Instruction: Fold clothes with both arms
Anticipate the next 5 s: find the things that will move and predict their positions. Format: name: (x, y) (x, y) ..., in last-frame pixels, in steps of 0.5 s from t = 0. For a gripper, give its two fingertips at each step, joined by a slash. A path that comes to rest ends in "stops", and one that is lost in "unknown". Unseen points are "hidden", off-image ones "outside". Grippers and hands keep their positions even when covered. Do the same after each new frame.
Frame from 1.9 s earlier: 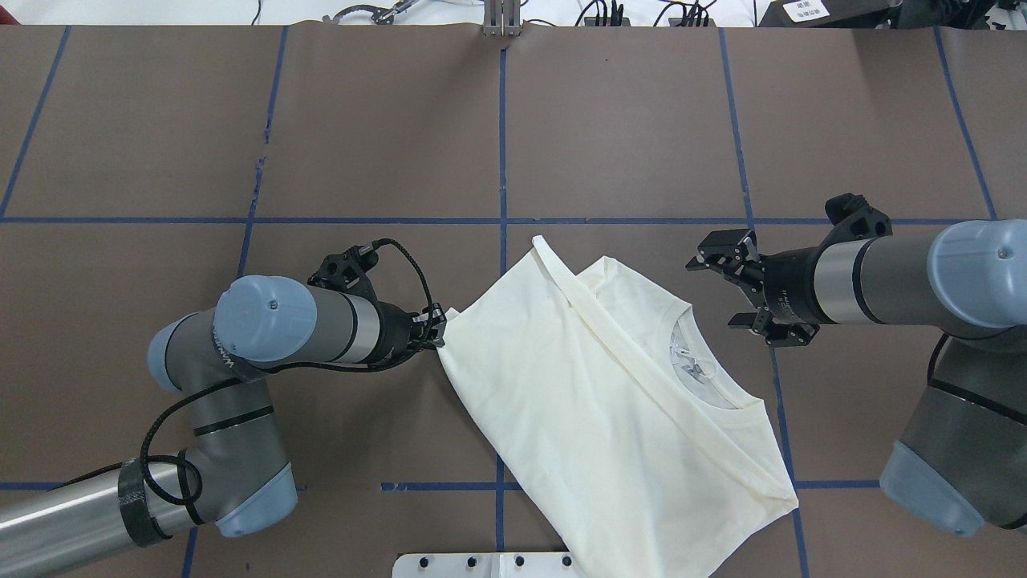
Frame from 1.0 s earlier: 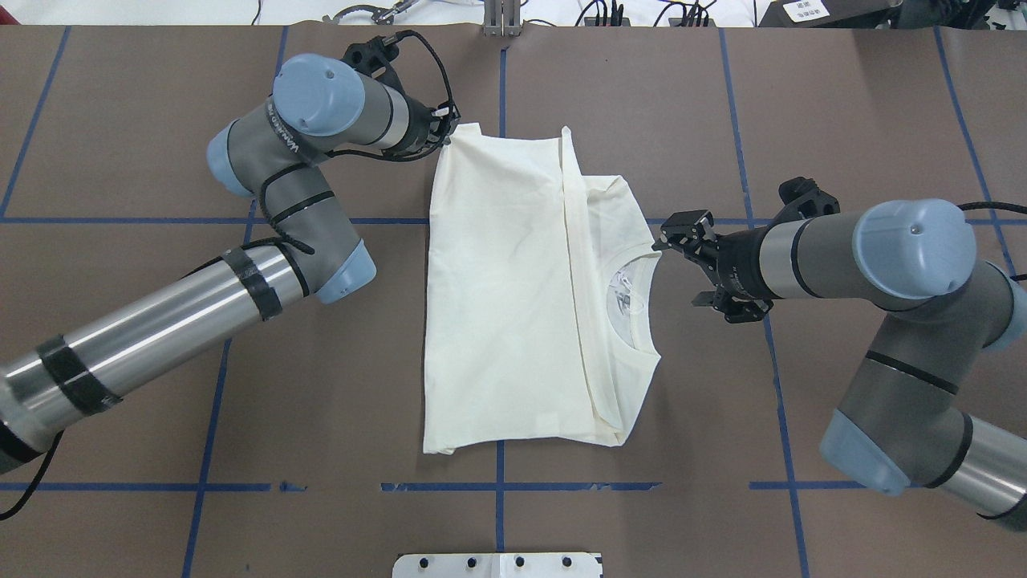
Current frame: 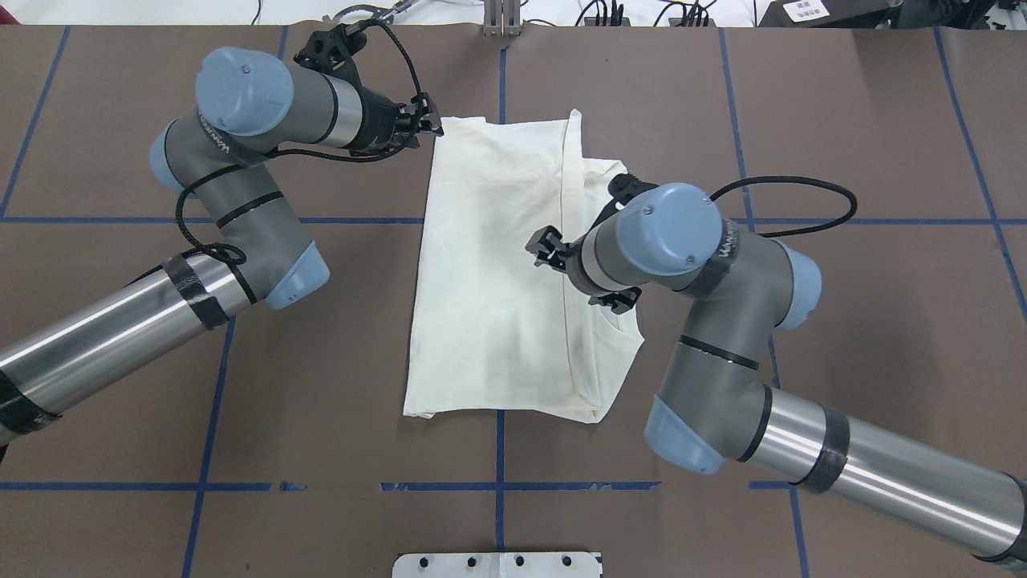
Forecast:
robot's left gripper: (419, 140)/(442, 129) (415, 144)/(437, 133) (405, 154)/(427, 143) (403, 156)/(425, 145) (404, 156)/(426, 145) (404, 156)/(426, 144) (405, 155)/(428, 144) (401, 160)/(425, 148) (391, 169)/(414, 157) stops
robot's right gripper: (544, 261)/(593, 296) (533, 328)/(593, 333) (562, 396)/(622, 381) (588, 396)/(646, 378) (625, 372)/(682, 352) (688, 381)/(747, 361) (642, 334)/(705, 322) (604, 289)/(663, 291) (607, 238)/(662, 241) (636, 195)/(693, 198) (620, 236)/(677, 254)

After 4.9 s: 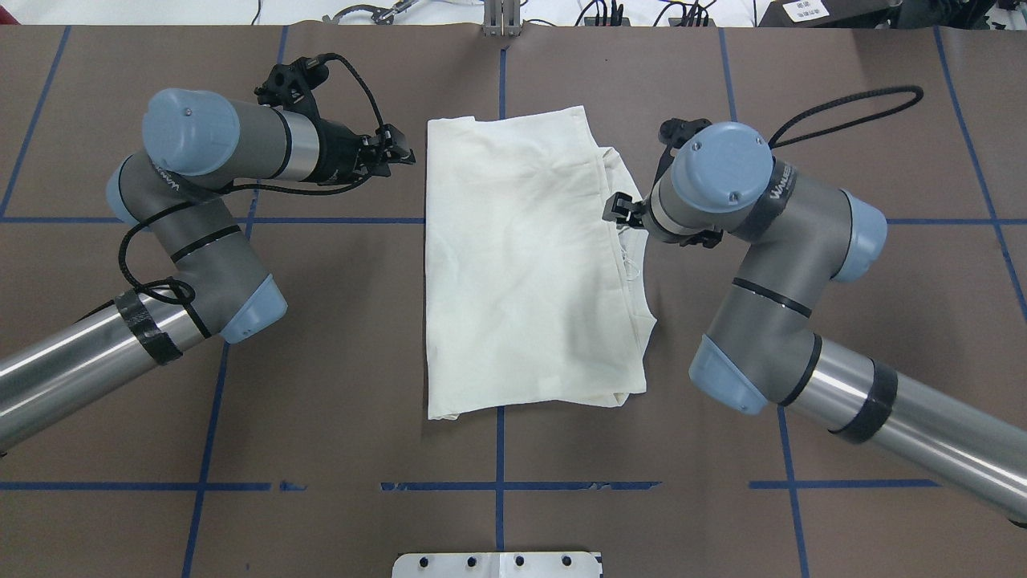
cream T-shirt: (530, 263) (530, 263) (530, 263) (530, 263) (530, 263) (530, 264) (531, 266) (535, 276) (540, 285) (544, 295) (544, 295)
robot's left gripper: (390, 168)/(414, 157) (391, 170)/(414, 159) (394, 174)/(417, 164) (395, 179)/(418, 168) (396, 179)/(419, 169) (396, 179)/(420, 169) (397, 193)/(420, 181) (401, 308)/(424, 290) (407, 436)/(435, 419) (419, 469)/(447, 453) (419, 458)/(447, 442)
robot's right gripper: (622, 226)/(679, 242) (595, 287)/(640, 325) (585, 325)/(623, 371) (599, 352)/(637, 398) (614, 366)/(640, 397) (622, 380)/(623, 383) (621, 383)/(623, 385) (620, 412)/(622, 414) (622, 419)/(624, 421) stops

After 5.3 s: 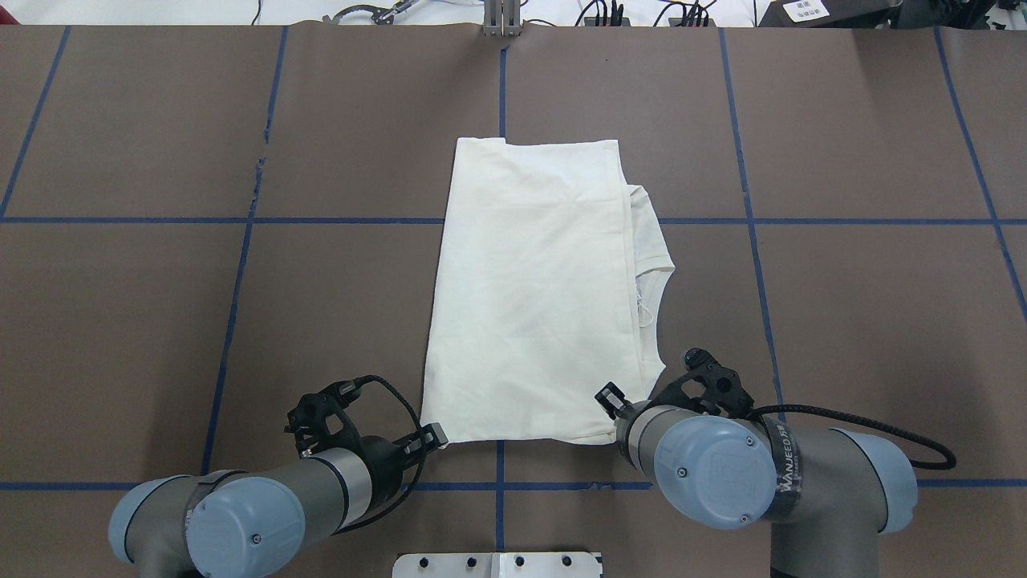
cream T-shirt: (544, 295) (544, 295) (544, 295) (543, 300) (547, 322) (557, 332) (559, 309) (560, 287) (560, 277) (562, 263) (558, 248)
robot's left gripper: (417, 450)/(444, 434) (413, 446)/(438, 432) (428, 438)/(430, 437) (428, 425)/(430, 424) (437, 457)/(438, 456) (455, 450)/(457, 449) (466, 351)/(467, 350) (478, 285)/(479, 284) (472, 237)/(473, 237) (470, 215)/(472, 214) (463, 198)/(464, 198)
robot's right gripper: (623, 420)/(625, 422) (623, 420)/(625, 422) (623, 420)/(625, 422) (623, 427)/(625, 429) (635, 445)/(637, 448) (647, 409)/(650, 411) (644, 323)/(647, 325) (646, 277)/(648, 279) (637, 240)/(639, 242) (624, 206)/(626, 208) (616, 187)/(618, 188)

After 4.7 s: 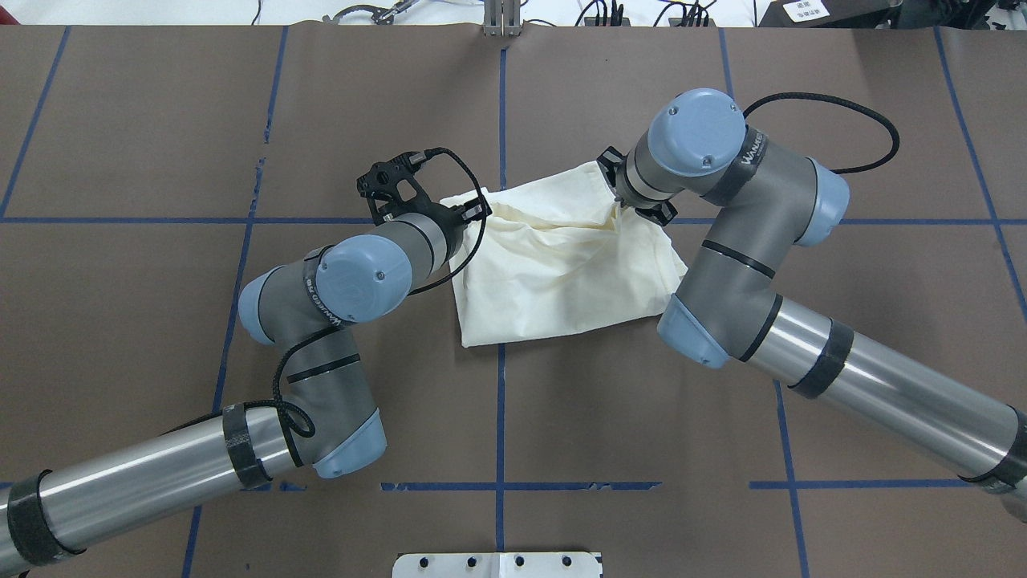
cream T-shirt: (563, 258) (556, 243) (546, 225) stops
robot's left gripper: (469, 210)/(470, 209) (462, 196)/(463, 195) (444, 169)/(446, 168) (416, 150)/(443, 136) (388, 131)/(413, 121) (230, 79)/(257, 79) outside/(14, 23) outside outside stops
robot's right gripper: (622, 200)/(624, 201) (615, 183)/(617, 185) (605, 146)/(619, 158) (612, 107)/(658, 138) (646, 107)/(696, 137) (823, 63)/(880, 86) outside outside outside outside outside

